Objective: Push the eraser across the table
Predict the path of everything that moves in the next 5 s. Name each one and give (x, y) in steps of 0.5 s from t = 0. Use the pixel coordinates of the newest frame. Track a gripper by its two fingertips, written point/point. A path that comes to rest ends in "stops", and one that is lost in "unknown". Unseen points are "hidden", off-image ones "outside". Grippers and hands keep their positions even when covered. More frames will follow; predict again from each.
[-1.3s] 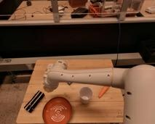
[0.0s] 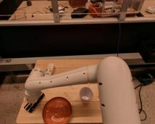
black striped eraser: (34, 102) (34, 102) (34, 102) (34, 102) (34, 102) (34, 102) (34, 102) (34, 102) (38, 102) (39, 102) (40, 103)
robot's right gripper: (31, 103)/(30, 103) (28, 106)/(27, 106) (25, 106)/(24, 106) (25, 105)/(23, 105) (25, 104)/(24, 104) (26, 102)/(25, 102) (27, 100)/(26, 100) (29, 99)/(28, 99) (34, 98)/(33, 98) (37, 97)/(36, 97) (40, 96)/(39, 95)

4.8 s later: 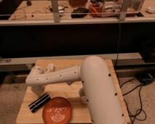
robot's right gripper: (40, 96)/(39, 96) (42, 95)/(41, 94) (44, 94)/(43, 94) (45, 94)/(44, 94) (47, 94)/(46, 94) (48, 95)/(47, 94) (49, 95)/(48, 95) (49, 96)/(48, 95) stops

